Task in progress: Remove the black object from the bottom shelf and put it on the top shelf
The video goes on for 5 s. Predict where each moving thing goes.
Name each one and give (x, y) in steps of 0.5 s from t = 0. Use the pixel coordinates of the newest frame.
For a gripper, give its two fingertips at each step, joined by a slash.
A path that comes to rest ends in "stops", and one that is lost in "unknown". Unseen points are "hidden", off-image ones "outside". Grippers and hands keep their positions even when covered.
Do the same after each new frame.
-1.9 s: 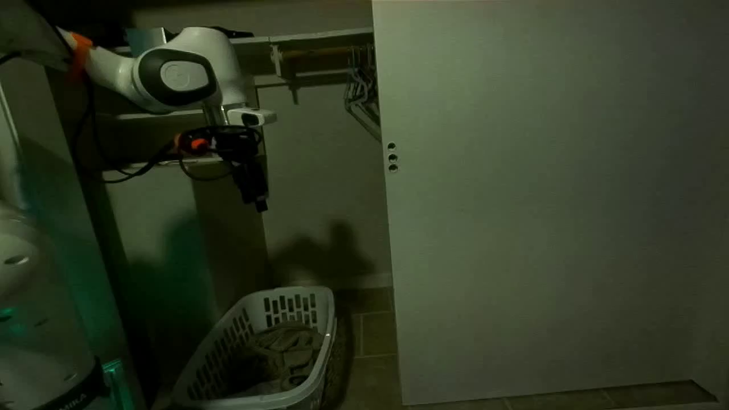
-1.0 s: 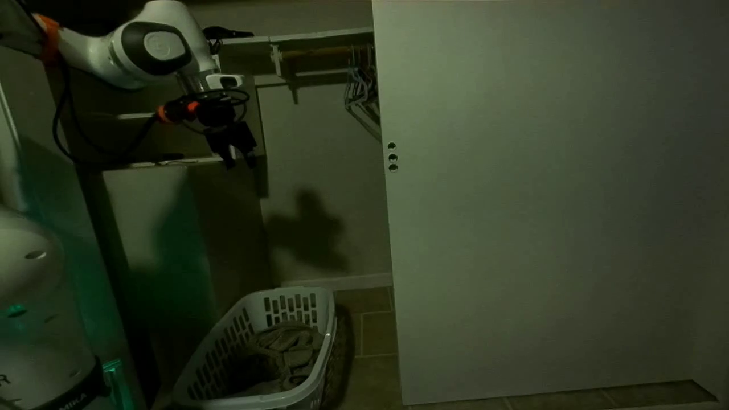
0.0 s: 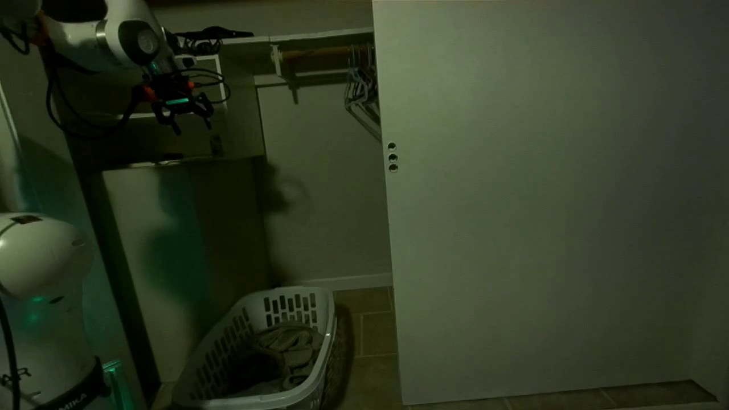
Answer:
gripper: (211, 128)/(182, 134) (206, 130)/(177, 136) (205, 121)/(177, 127) (202, 117)/(174, 118) (203, 129)/(176, 130) (207, 134)/(181, 135) (212, 142)/(187, 142) (222, 141)/(199, 141) (222, 140)/(200, 140) (224, 140)/(210, 140) (223, 140)/(201, 140)

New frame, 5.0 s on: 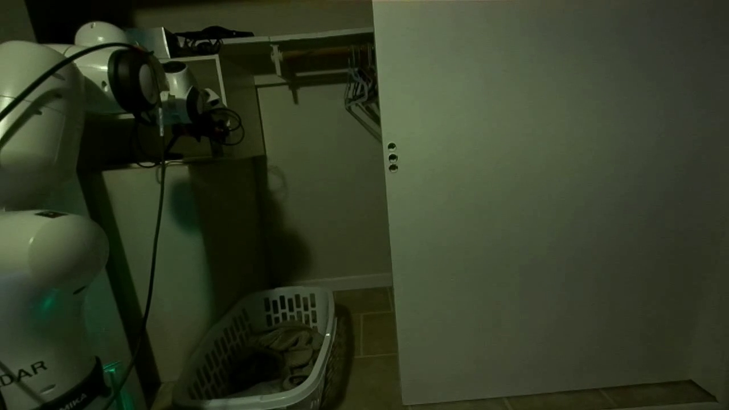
small black object: (216, 145) (216, 145) (216, 145) (215, 144) (211, 140) (207, 133) (197, 112) (191, 96) (188, 90) (191, 92) (195, 96)
gripper: (223, 140)/(201, 140) (222, 140)/(205, 139) (221, 140)/(210, 139) (218, 139)/(207, 138) (214, 132)/(202, 132) (212, 127)/(200, 128) (206, 103)/(194, 104) (192, 85)/(180, 87) (192, 80)/(179, 81) (194, 83)/(182, 84) (197, 87)/(185, 88)

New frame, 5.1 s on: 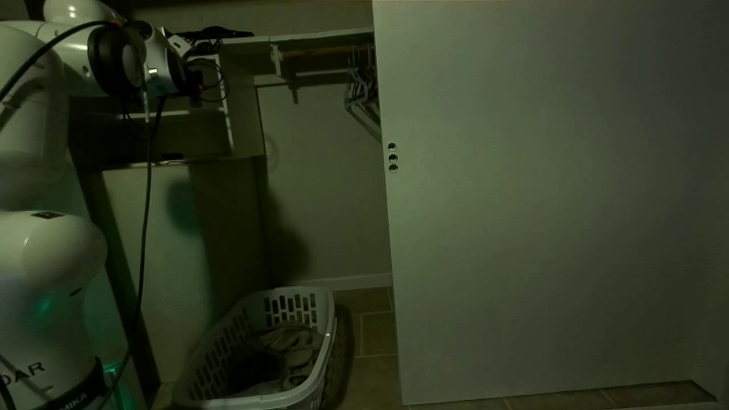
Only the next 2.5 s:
gripper: (198, 87)/(186, 88) (204, 90)/(192, 91) (206, 90)/(189, 92) (201, 78)/(177, 81) (188, 79)/(162, 82) (182, 86)/(153, 85)

